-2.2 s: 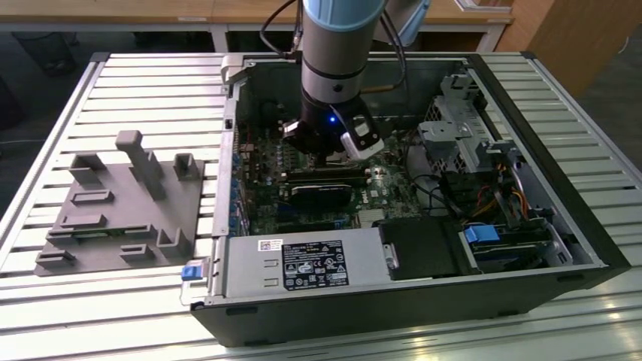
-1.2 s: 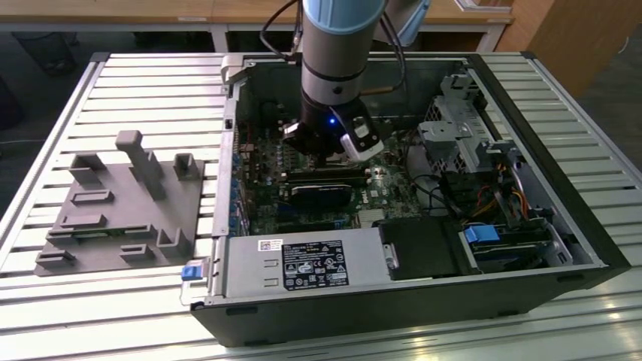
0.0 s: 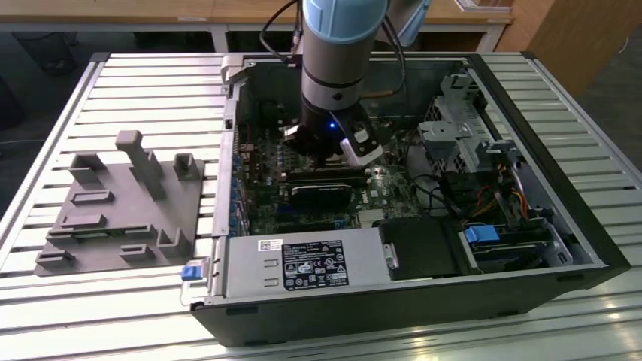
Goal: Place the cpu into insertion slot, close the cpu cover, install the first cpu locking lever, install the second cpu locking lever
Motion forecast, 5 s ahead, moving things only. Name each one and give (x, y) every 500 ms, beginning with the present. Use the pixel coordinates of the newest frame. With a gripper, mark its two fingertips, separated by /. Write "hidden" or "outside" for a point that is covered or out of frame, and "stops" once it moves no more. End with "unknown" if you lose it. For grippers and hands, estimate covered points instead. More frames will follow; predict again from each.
gripper: (320, 170)/(320, 170) (319, 172)/(319, 172) (317, 173)/(317, 173) (315, 173)/(315, 173) (314, 174)/(314, 174) (312, 174)/(312, 174) (311, 174)/(310, 174) stops

